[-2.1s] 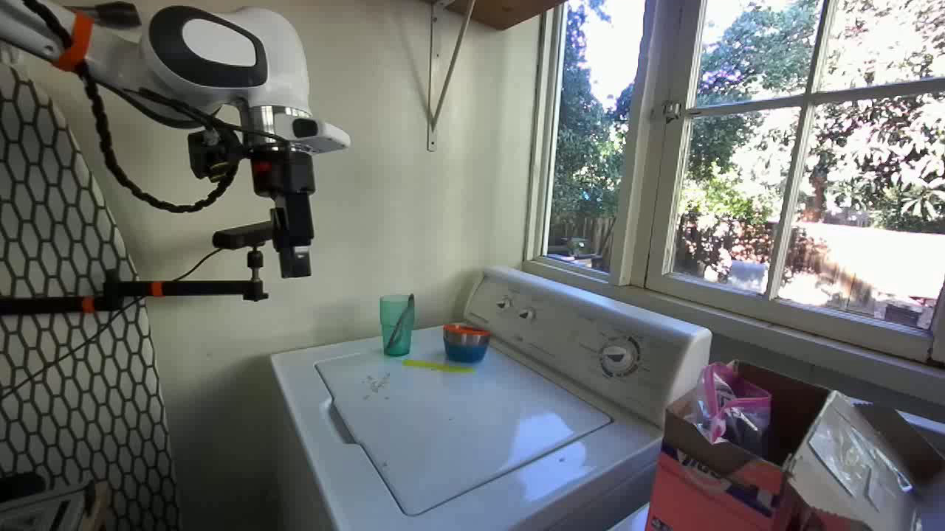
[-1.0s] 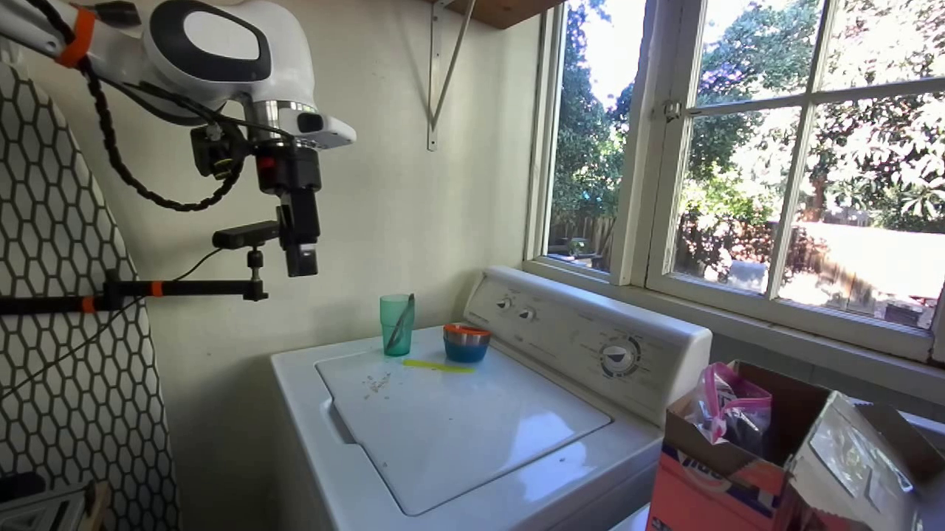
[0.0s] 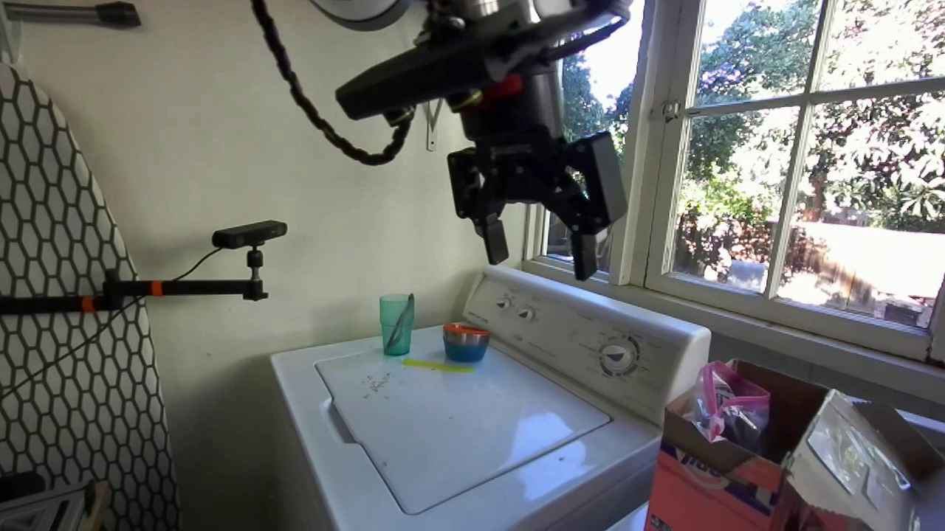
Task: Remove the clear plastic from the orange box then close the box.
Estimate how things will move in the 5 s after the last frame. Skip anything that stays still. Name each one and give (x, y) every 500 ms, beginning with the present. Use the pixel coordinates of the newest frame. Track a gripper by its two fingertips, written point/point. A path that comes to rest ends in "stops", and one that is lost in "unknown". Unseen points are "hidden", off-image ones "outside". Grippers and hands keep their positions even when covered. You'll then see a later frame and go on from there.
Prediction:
gripper: (584, 279)/(501, 266) (606, 283)/(521, 267) (663, 365)/(558, 340) (797, 357)/(672, 347) (806, 362)/(685, 352) (803, 393)/(694, 378) (783, 407)/(681, 384) (783, 415)/(689, 390) (793, 421)/(702, 393) (804, 434)/(716, 403) (780, 444)/(723, 421)

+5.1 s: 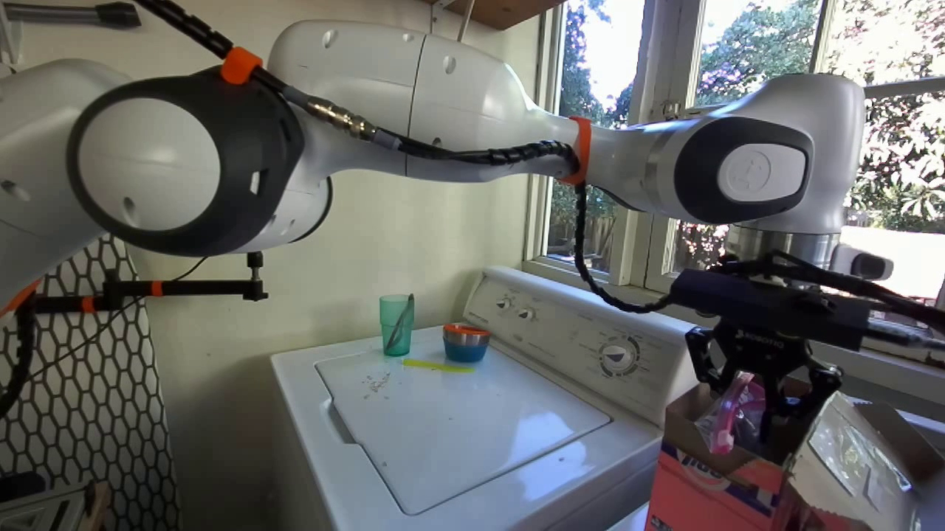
clear plastic zip bag: (728, 441) (727, 445) (732, 441) (746, 396) (720, 304) (633, 193) (590, 174) (587, 205) (585, 279) (518, 319) (497, 346)
gripper: (767, 443)/(725, 426) (736, 428)/(735, 427) (746, 416)/(744, 415) (769, 341)/(767, 341) (761, 211)/(760, 211) (646, 94)/(645, 94) (607, 99)/(606, 99) (607, 135)/(606, 135) (590, 223)/(590, 222) (533, 268)/(532, 268) (505, 297)/(504, 296)

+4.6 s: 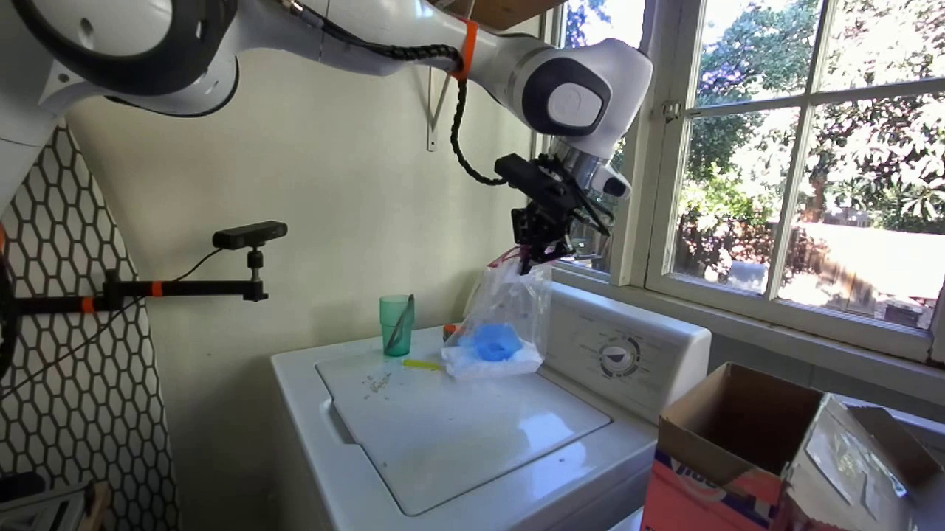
clear plastic zip bag: (499, 323) (496, 352) (485, 369) (477, 379) stops
gripper: (522, 275)/(522, 275) (502, 300)/(501, 300) (489, 313)/(488, 313) (487, 321)/(485, 320) (507, 312)/(484, 290) (602, 262)/(553, 236) (678, 263)/(626, 238) (662, 303)/(634, 269) (631, 320)/(623, 280) (628, 322)/(621, 281) (650, 387)/(656, 327)

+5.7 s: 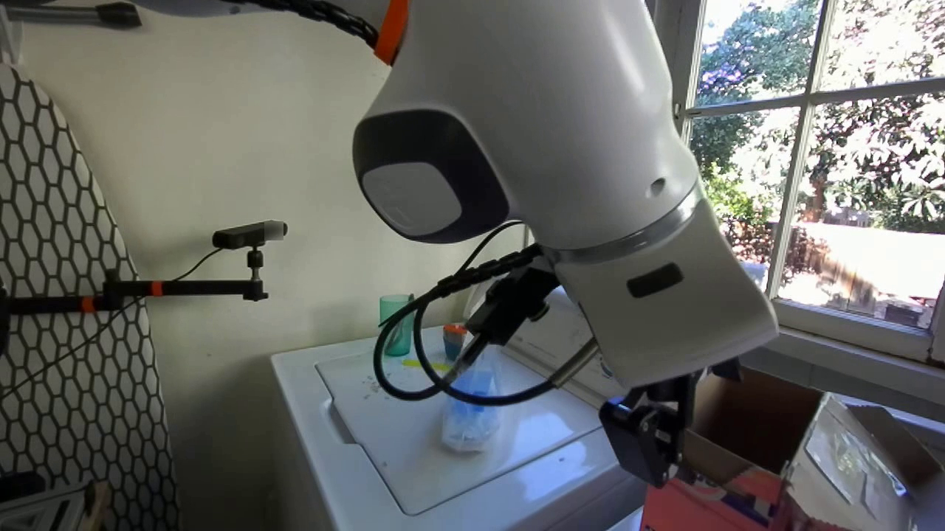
orange cardboard detergent box with lid: (780, 466) (780, 466) (780, 466) (780, 466) (780, 466) (780, 466) (780, 466) (779, 465) (763, 456) (743, 446) (733, 446)
gripper: (679, 472)/(721, 381) outside/(750, 432) (745, 516)/(773, 405) outside/(812, 457) outside/(850, 489) outside/(873, 488) outside/(891, 501) outside/(915, 480) (887, 506)/(909, 398) (842, 417)/(840, 311) (740, 409)/(735, 316)

